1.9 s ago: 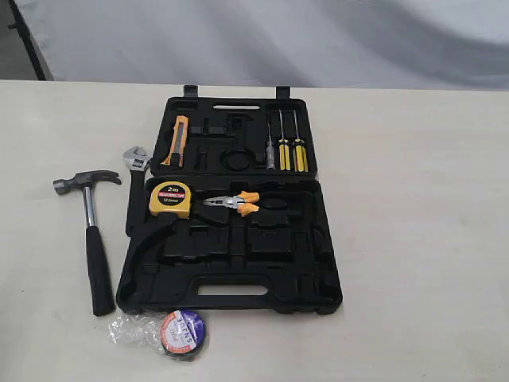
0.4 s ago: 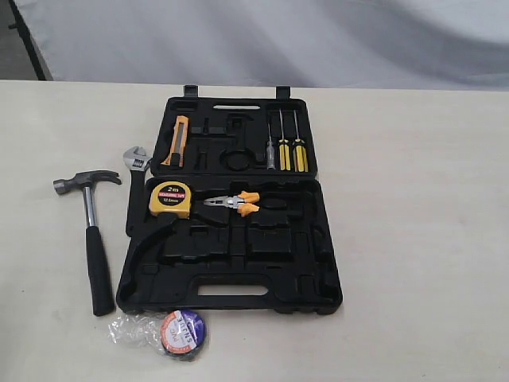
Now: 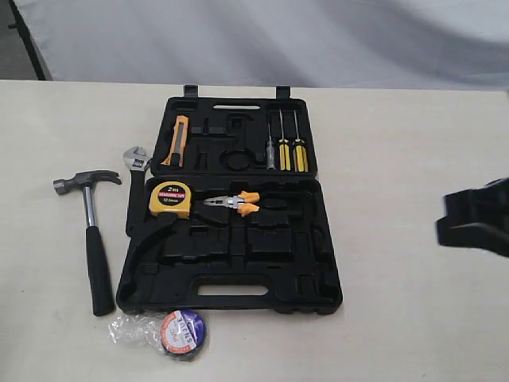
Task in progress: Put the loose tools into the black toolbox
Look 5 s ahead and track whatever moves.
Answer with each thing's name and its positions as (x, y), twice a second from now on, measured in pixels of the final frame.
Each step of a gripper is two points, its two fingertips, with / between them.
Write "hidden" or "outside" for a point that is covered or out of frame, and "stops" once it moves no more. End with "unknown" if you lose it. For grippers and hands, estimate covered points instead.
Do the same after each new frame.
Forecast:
wrapped electrical tape roll: (182, 333) (182, 333) (182, 333) (181, 333) (222, 237) (244, 152) (238, 147) (239, 154) stops
robot's right gripper: (451, 232)/(451, 232) (156, 345)/(189, 326) (149, 350)/(210, 322) (164, 348)/(210, 327) (180, 248)/(229, 233) (231, 146)/(268, 142) (221, 153)/(254, 148) (222, 162)/(258, 156) (236, 123)/(238, 123) (235, 141)/(235, 141) (229, 156)/(229, 156)

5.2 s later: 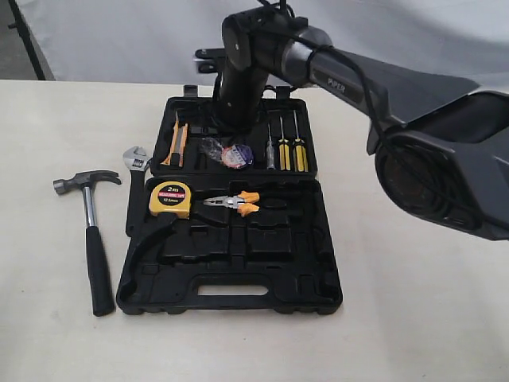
claw hammer: (93, 240) (93, 240) (93, 240) (95, 241) (89, 214) (100, 183) (160, 210) (220, 237) (234, 255) (235, 261) (235, 263)
robot's right gripper: (226, 142)/(226, 142) (155, 142)/(155, 142) (60, 201)/(91, 189) (80, 218)/(97, 211) (72, 215)/(85, 213) (88, 181)/(102, 176) (180, 227)/(185, 217) (188, 253)/(192, 244) (202, 259)/(214, 231) (200, 247)/(201, 246) (208, 228)/(208, 228)

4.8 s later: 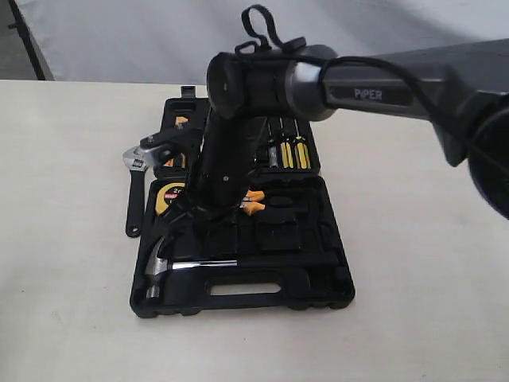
adjustable wrench: (137, 189) (137, 189) (137, 189) hidden hidden hidden (137, 189) (133, 199) (98, 228) (77, 240) (77, 240)
robot's right gripper: (202, 240)/(202, 240) (205, 251)/(206, 250) (176, 252)/(176, 252) (156, 265)/(157, 265) (144, 263)/(144, 263) (126, 239)/(127, 239) (102, 167)/(102, 167) (137, 181)/(137, 181) (96, 221)/(96, 221) (46, 206)/(74, 194) (56, 251)/(84, 233)

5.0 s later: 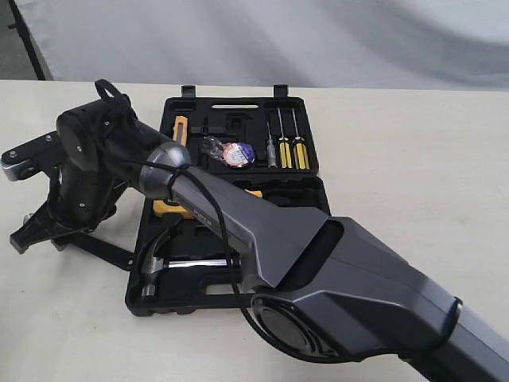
adjustable wrench: (77, 240) (73, 243) (69, 246) (68, 247) (68, 246) (69, 249) (43, 214) (83, 162) (227, 196) (254, 225) (250, 236)
robot's right gripper: (56, 251)/(84, 233) (54, 242)/(71, 232) (58, 228)/(60, 227) (32, 228)/(65, 207) (49, 254)/(74, 232) (51, 249)/(65, 236) (16, 211)/(34, 199) (54, 157)/(72, 150) (208, 198)/(219, 187) (235, 225)/(244, 213) (238, 205)/(261, 186)

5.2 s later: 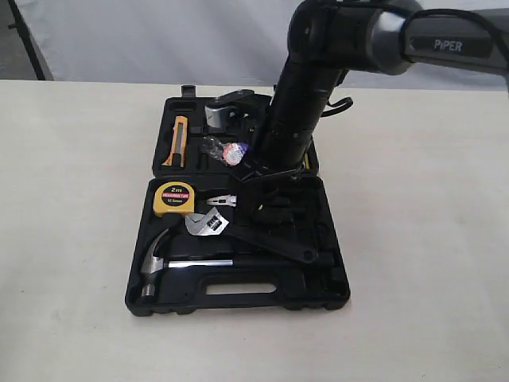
adjustable wrench: (248, 236) (249, 238) (249, 220) (254, 226) (255, 225) (246, 237) (248, 237) (249, 231) stops
robot's right gripper: (242, 217)/(264, 200) (239, 238)/(254, 225) (241, 220)/(244, 217) (237, 227)/(238, 223) (246, 218)/(247, 213) (236, 245)/(247, 208) (224, 224)/(224, 224) (278, 228)/(278, 228) (264, 226)/(264, 226) (254, 210)/(254, 210) (235, 227)/(235, 227)

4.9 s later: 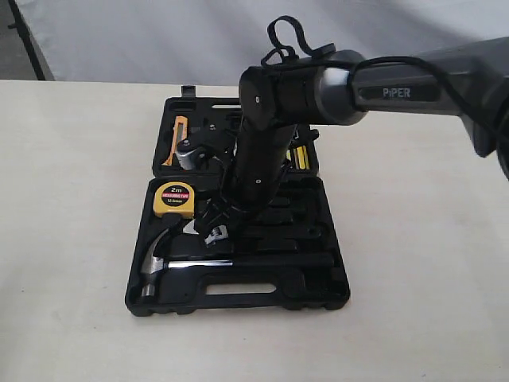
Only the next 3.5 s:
robot's right gripper: (236, 230)/(236, 230) (289, 177)/(289, 176) (473, 205)/(473, 205) outside outside outside outside outside

